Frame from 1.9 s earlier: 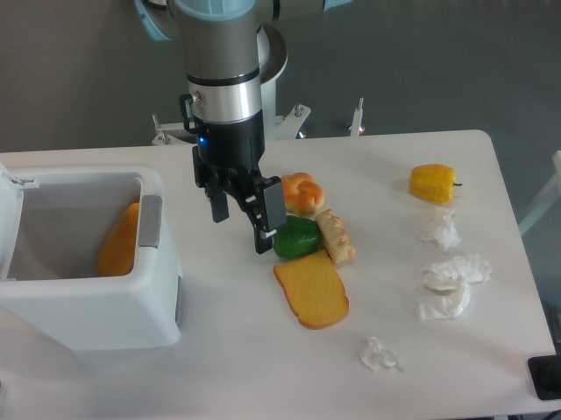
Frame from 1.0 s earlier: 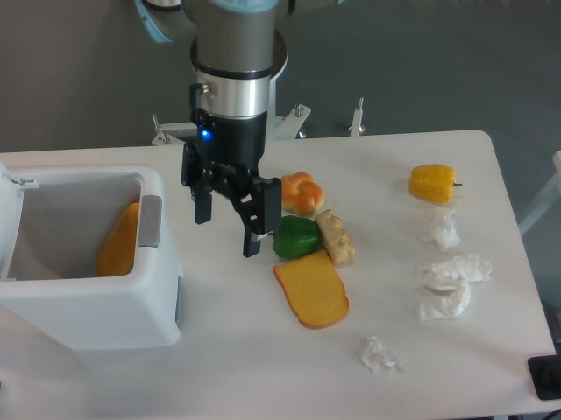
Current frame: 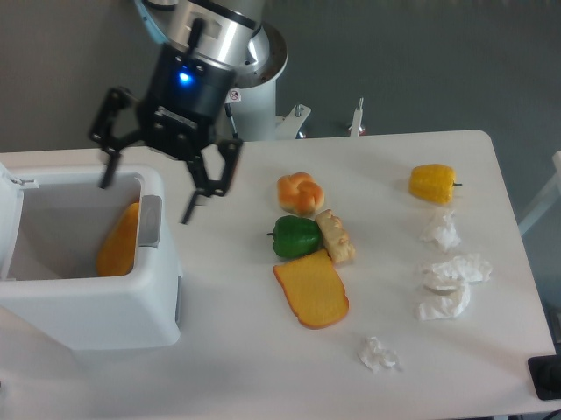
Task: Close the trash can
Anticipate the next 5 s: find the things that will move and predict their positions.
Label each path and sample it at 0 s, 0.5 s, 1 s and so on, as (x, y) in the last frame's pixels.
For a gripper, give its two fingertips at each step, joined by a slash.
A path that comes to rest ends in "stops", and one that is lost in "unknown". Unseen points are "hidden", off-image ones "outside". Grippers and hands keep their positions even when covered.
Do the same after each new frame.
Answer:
gripper: (189, 218)/(113, 187) (86, 199)/(8, 150) outside outside outside outside outside outside outside outside outside

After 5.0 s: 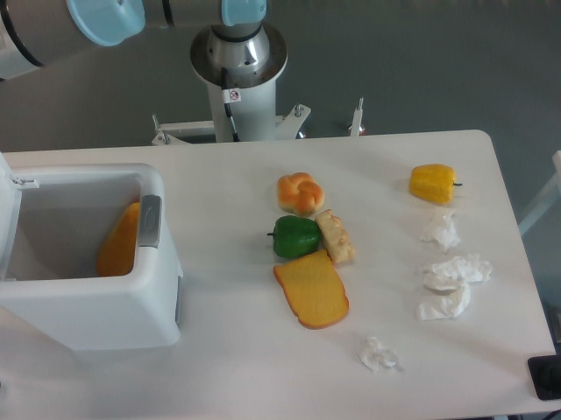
white trash can lid: (4, 212) (4, 191) (4, 194) (10, 205) (21, 213) (37, 216) (48, 220) (55, 222) (60, 224) stops
gripper: outside outside outside outside (35, 183)/outside (72, 194)/(5, 152) (90, 201)/(25, 163) (103, 208)/(39, 172) (117, 213)/(53, 178) (119, 218)/(55, 183) (122, 226)/(60, 192)

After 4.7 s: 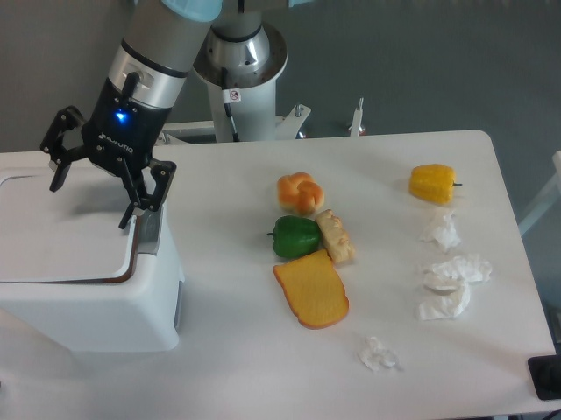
white trash can lid: (64, 228) (57, 224) (52, 221) (53, 222) (59, 224) (63, 226) (66, 228) stops
gripper: (122, 224)/(59, 190) (125, 228)/(63, 195) (135, 231)/(72, 199) (135, 231)/(72, 198) (165, 234)/(101, 208) (179, 240)/(115, 216) (183, 242)/(120, 219) (187, 244)/(124, 222) (188, 246)/(125, 224) stops

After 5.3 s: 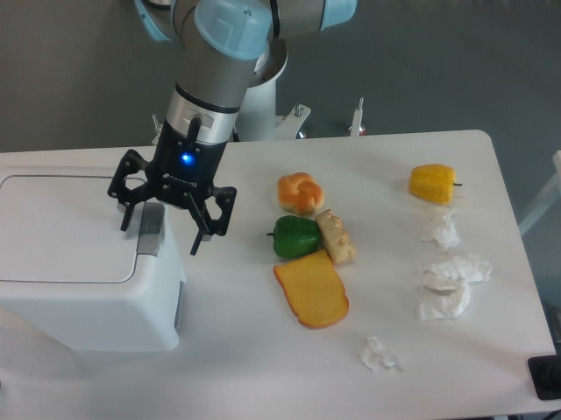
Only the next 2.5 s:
gripper: (192, 249)/(128, 227) (191, 245)/(125, 221) (226, 246)/(162, 220) (308, 234)/(243, 214) (373, 197)/(309, 184) (396, 150)/(345, 131)

